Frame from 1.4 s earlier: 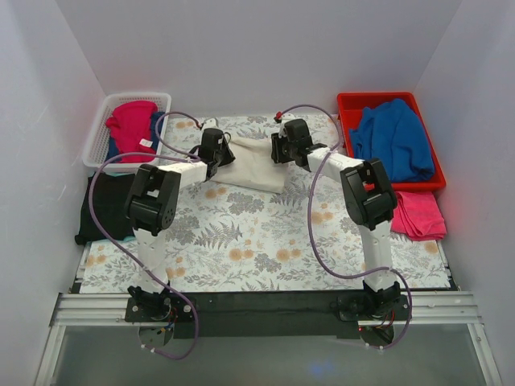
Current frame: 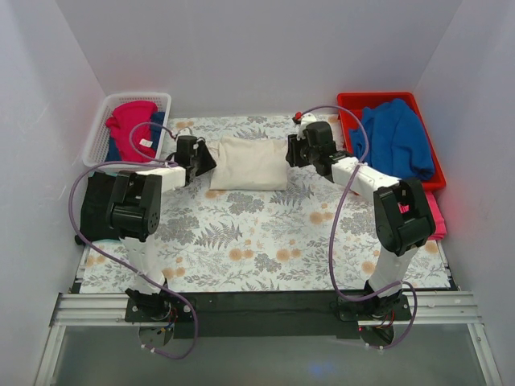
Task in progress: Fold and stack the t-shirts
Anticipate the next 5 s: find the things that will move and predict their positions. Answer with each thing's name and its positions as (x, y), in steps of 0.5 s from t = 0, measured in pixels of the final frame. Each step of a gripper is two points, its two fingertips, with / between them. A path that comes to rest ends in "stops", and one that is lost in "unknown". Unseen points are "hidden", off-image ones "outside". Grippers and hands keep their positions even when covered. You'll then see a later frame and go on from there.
cream t-shirt: (250, 164) (250, 164) (250, 164) (250, 164) (250, 165) (233, 177) (209, 192) (180, 201) (161, 203) (142, 201) (121, 197)
robot's left gripper: (203, 167)/(215, 162) (208, 161)/(218, 155) (217, 166)/(226, 160) (219, 163)/(227, 160) (220, 164)/(222, 163) (206, 184)/(209, 183) (179, 178)/(182, 178) (147, 193)/(149, 193) (120, 189)/(123, 189) (103, 196)/(105, 195) (84, 173)/(87, 172)
robot's right gripper: (287, 157)/(294, 155) (286, 166)/(293, 164) (287, 167)/(293, 166) (287, 168)/(293, 166) (288, 171)/(294, 170) (293, 169)/(298, 167) (290, 172)/(296, 170) (290, 171)/(295, 170) (290, 173)/(295, 172) (288, 178)/(293, 177) (286, 179)/(290, 178)

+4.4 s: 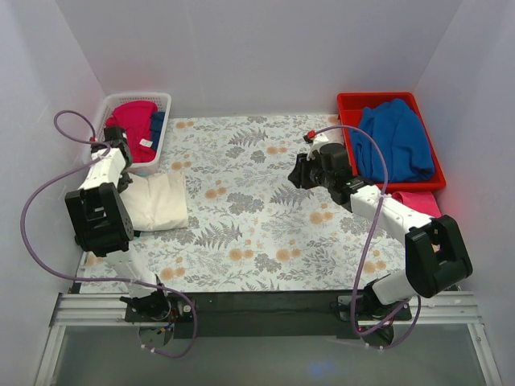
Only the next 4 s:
cream t-shirt: (150, 202) (122, 197) (121, 198) stops
robot's left gripper: (110, 196)/(113, 196) (84, 174)/(86, 172) (93, 195)/(95, 193) (88, 194)/(89, 192) (84, 193)/(86, 191) (72, 189)/(78, 178) (94, 169)/(103, 157) (178, 169)/(198, 159) (208, 189)/(232, 184)
robot's right gripper: (289, 176)/(294, 175) (286, 180)/(291, 178) (286, 180)/(290, 179) (287, 183)/(291, 182) (288, 182)/(292, 181) (287, 182)/(292, 181) (288, 183)/(292, 182) (302, 180)/(308, 179) (323, 181)/(330, 180)

